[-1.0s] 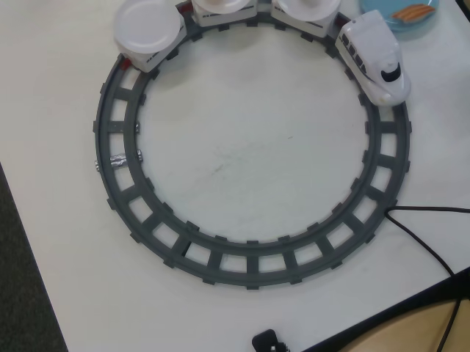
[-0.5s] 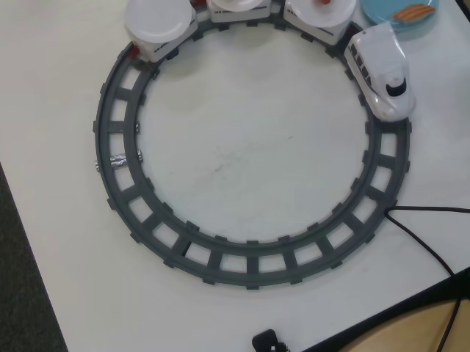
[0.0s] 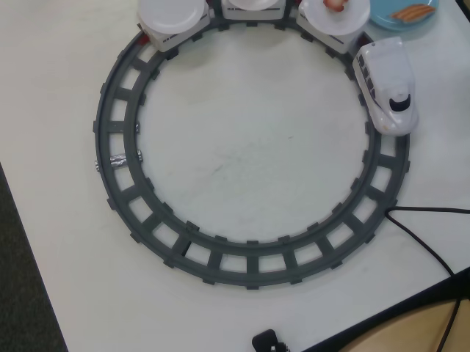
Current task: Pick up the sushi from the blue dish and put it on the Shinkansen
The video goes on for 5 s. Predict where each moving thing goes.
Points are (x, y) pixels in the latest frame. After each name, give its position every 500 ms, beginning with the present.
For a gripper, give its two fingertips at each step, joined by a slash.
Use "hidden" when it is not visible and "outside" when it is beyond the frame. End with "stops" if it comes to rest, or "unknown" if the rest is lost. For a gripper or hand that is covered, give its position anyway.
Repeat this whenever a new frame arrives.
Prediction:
white toy Shinkansen locomotive: (386, 86) (391, 101) (394, 116) (394, 131) (392, 146) (389, 160) (385, 174) (379, 187) (370, 200) (360, 212) (349, 224)
train car with white plate: (334, 19) (347, 26) (358, 35) (368, 45) (377, 57) (385, 69) (392, 82) (396, 95) (399, 109) (398, 125) (398, 140)
train car with white plate: (254, 2) (268, 3) (283, 5) (297, 8) (311, 11) (324, 14) (337, 20) (349, 27) (359, 37) (368, 48) (377, 60)
train car with white plate: (173, 17) (187, 12) (201, 8) (215, 6) (229, 4) (243, 3) (258, 2) (272, 3) (286, 6) (299, 9) (313, 12)
red and white octopus sushi: (336, 1) (350, 7) (362, 14) (373, 25) (382, 38) (392, 50) (399, 65) (404, 79) (407, 95) (407, 112) (408, 129)
yellow egg sushi: hidden hidden hidden hidden hidden (319, 0) (336, 2) (351, 7) (363, 17) (372, 30) (382, 42)

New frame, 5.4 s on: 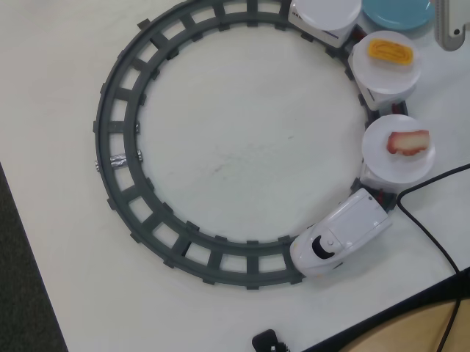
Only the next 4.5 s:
orange shrimp sushi: hidden (405, 12) (381, 43) (382, 49) (385, 56) (391, 64) (396, 72) (399, 80) (403, 91) (406, 108)
white toy Shinkansen locomotive: (341, 233) (327, 243) (312, 249) (296, 254) (279, 258) (262, 260) (244, 262) (228, 260) (213, 257) (197, 252)
train car with white plate: (397, 153) (393, 167) (386, 181) (378, 194) (369, 207) (358, 219) (346, 230) (333, 239) (318, 247) (302, 254)
train car with white plate: (385, 69) (391, 82) (397, 96) (399, 111) (400, 125) (399, 140) (397, 155) (392, 169) (386, 182) (378, 196)
train car with white plate: (325, 14) (338, 20) (349, 28) (359, 37) (369, 47) (379, 59) (387, 72) (393, 85) (397, 98) (400, 113)
red and white octopus sushi: (408, 142) (405, 158) (399, 174) (391, 188) (382, 203) (371, 216) (359, 228) (345, 238) (330, 247) (313, 255)
yellow egg sushi: (390, 52) (397, 66) (402, 83) (405, 98) (407, 112) (407, 127) (405, 143) (402, 158) (396, 173) (388, 189)
white robot gripper: outside (410, 18)/(405, 5) (386, 48)/(380, 36) (387, 55)/(380, 43) (390, 61)/(382, 50) (396, 69)/(387, 56) (407, 75)/(395, 59) outside outside outside

